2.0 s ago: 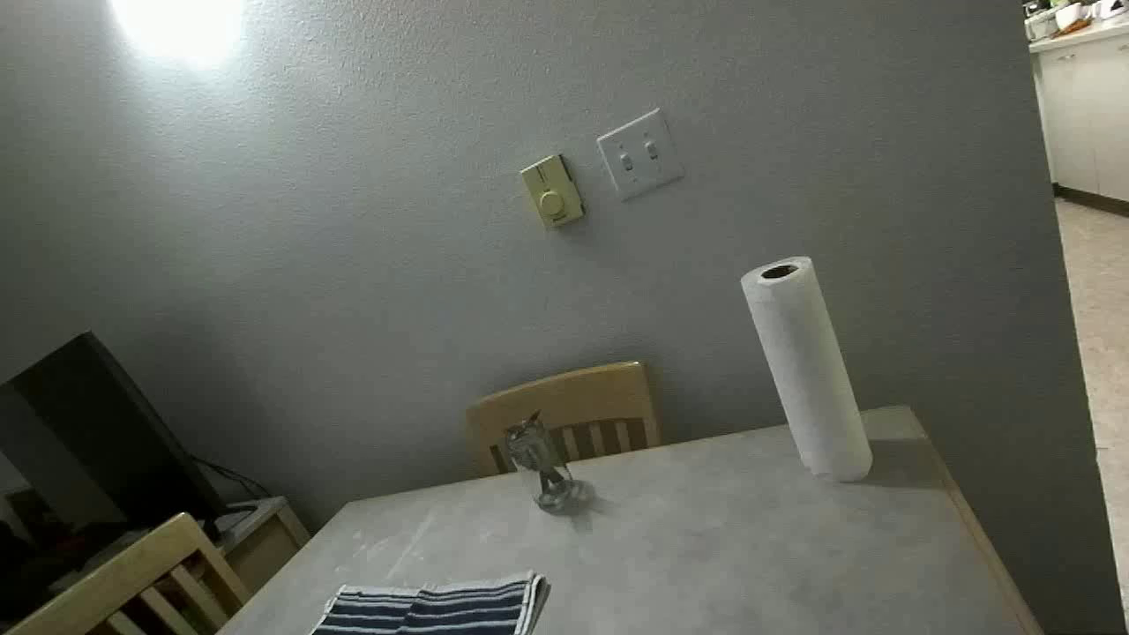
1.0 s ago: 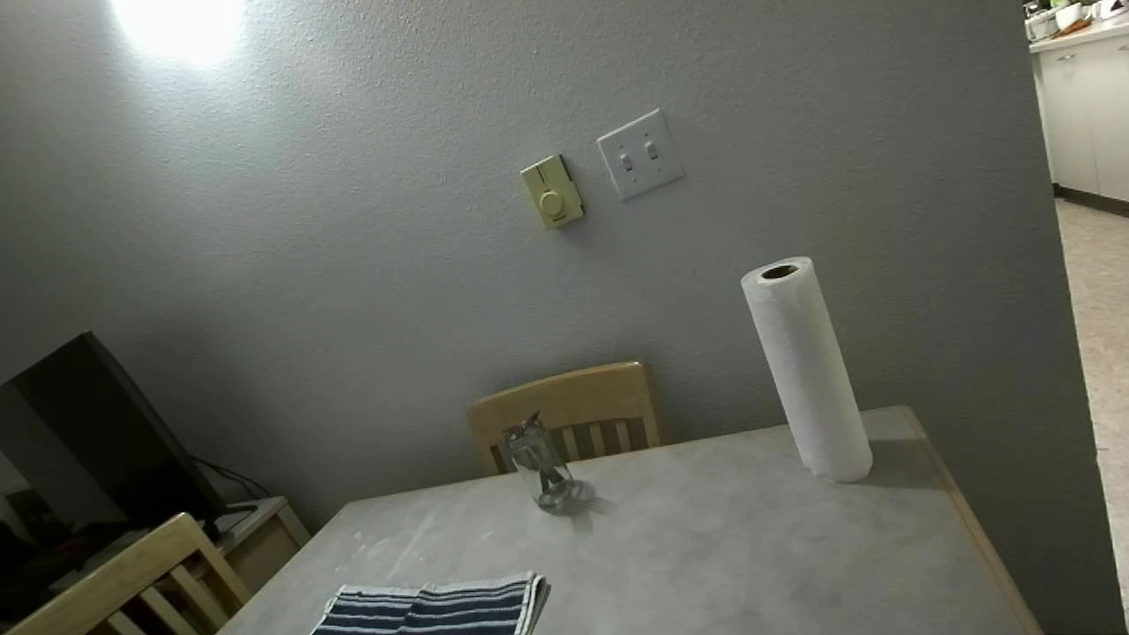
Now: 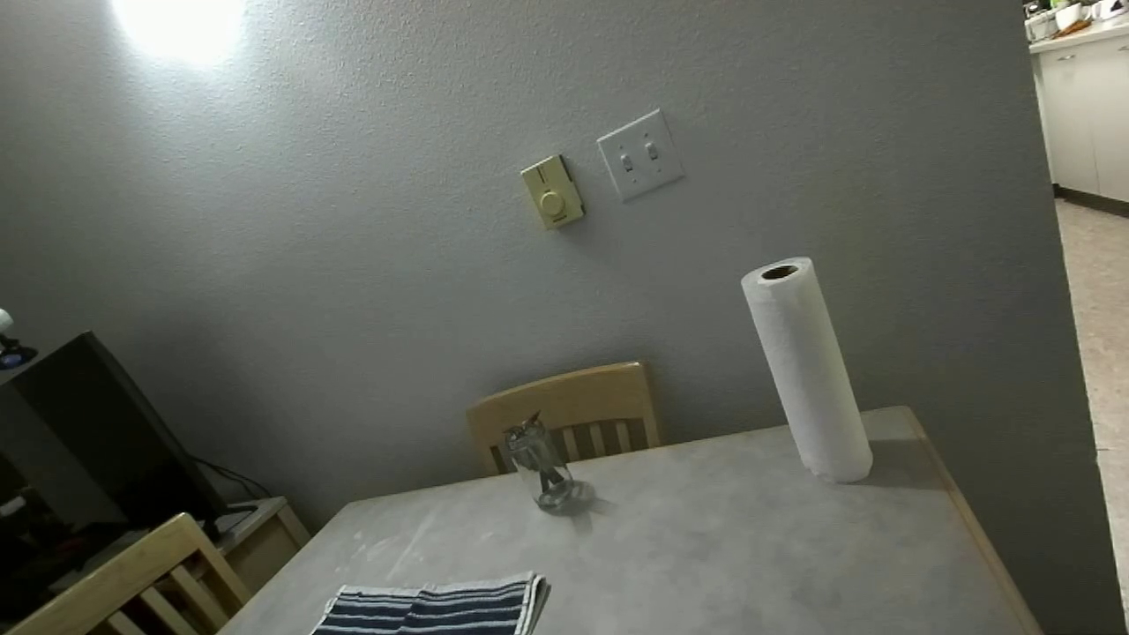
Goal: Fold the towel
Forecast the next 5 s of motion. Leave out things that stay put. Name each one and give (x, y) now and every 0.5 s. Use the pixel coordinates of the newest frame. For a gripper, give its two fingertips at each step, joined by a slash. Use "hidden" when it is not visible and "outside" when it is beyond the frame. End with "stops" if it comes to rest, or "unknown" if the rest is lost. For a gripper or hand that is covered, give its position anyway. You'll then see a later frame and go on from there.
black robot gripper: outside (5, 543)/(54, 528) (26, 549)/(75, 536) (97, 575)/(154, 568) (122, 581)/(183, 579) (158, 601)/(218, 599) (182, 617)/(241, 613) (190, 622)/(250, 618) (202, 629)/(260, 627) (216, 633)/(272, 633) (225, 633)/(278, 633)

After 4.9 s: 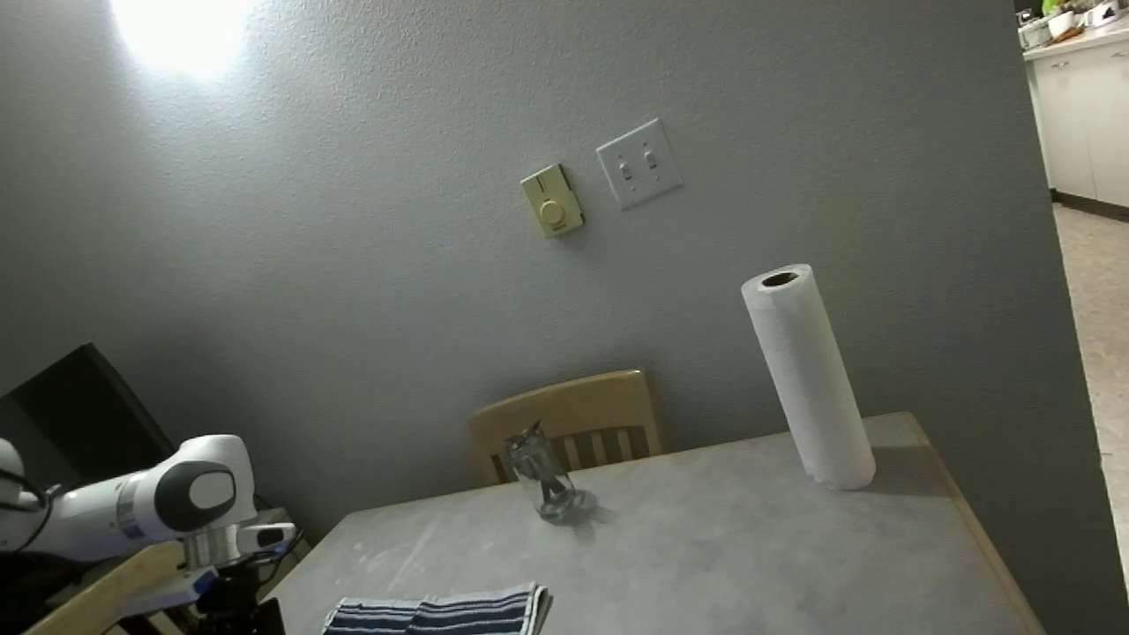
blue striped towel: (434, 624) (434, 624) (434, 624) (434, 624) (434, 624) (434, 624) (434, 624) (434, 624) (434, 624) (415, 620) (403, 617)
black robot gripper: (226, 633)/(279, 633) (219, 633)/(269, 633) (231, 633)/(275, 633) (252, 633)/(291, 633) (252, 633)/(291, 633) (258, 633)/(292, 633) (262, 633)/(295, 633) (268, 633)/(295, 633) (277, 633)/(287, 633) (295, 633)/(302, 632) (295, 633)/(302, 633)

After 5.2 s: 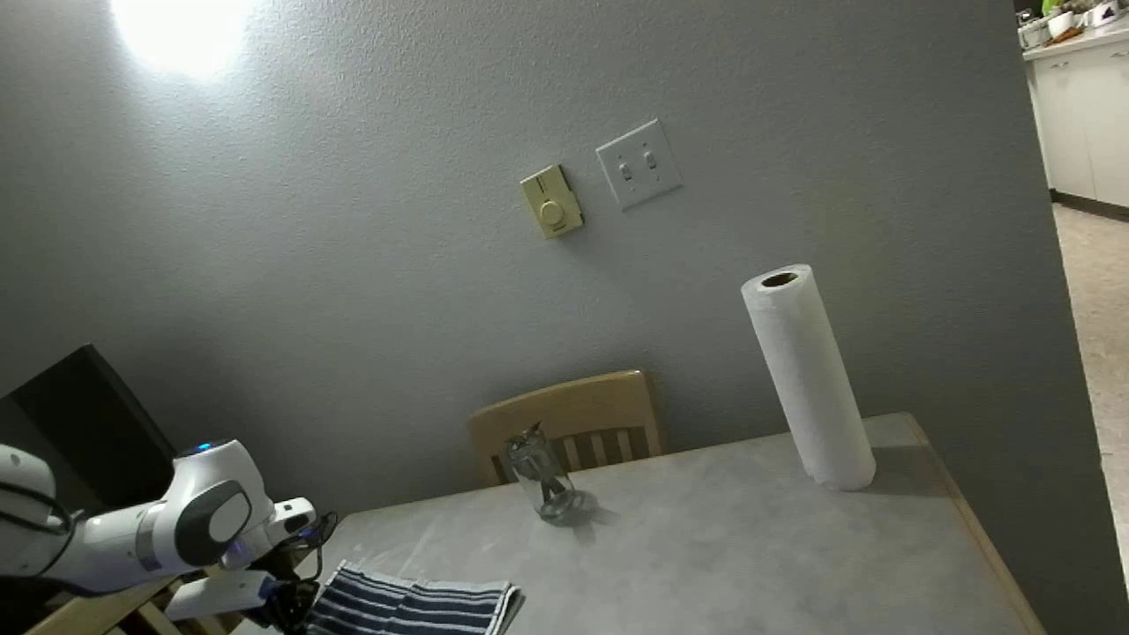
blue striped towel: (399, 616) (383, 619) (368, 621) (361, 623) (360, 623) (362, 622) (363, 621) (363, 621) (363, 621) (367, 619) (377, 617)
black robot gripper: (293, 633)/(300, 633) (260, 633)/(268, 633) (228, 633)/(237, 633) (216, 633)/(225, 633) (217, 633)/(226, 633) (237, 629)/(247, 627) (258, 623)/(268, 619) (259, 623)/(270, 619) (258, 625)/(269, 621) (269, 620)/(280, 617) (295, 612)/(305, 608)

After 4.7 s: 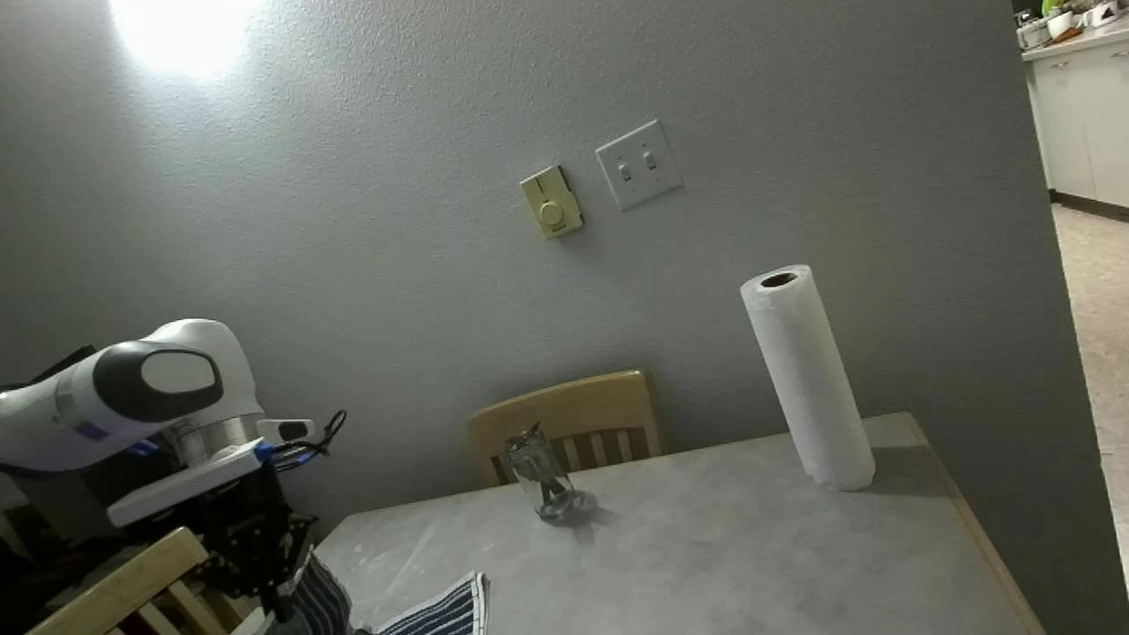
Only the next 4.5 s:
blue striped towel: (370, 617) (384, 616) (397, 615) (412, 614) (420, 618) stops
black robot gripper: (279, 616)/(289, 612) (309, 609)/(319, 605) (339, 602)/(350, 598) (371, 602)/(381, 599) (395, 633)/(406, 630) (410, 631)/(421, 627) (418, 624)/(437, 612) (399, 602)/(435, 582) (372, 573)/(423, 545) (346, 547)/(406, 512)

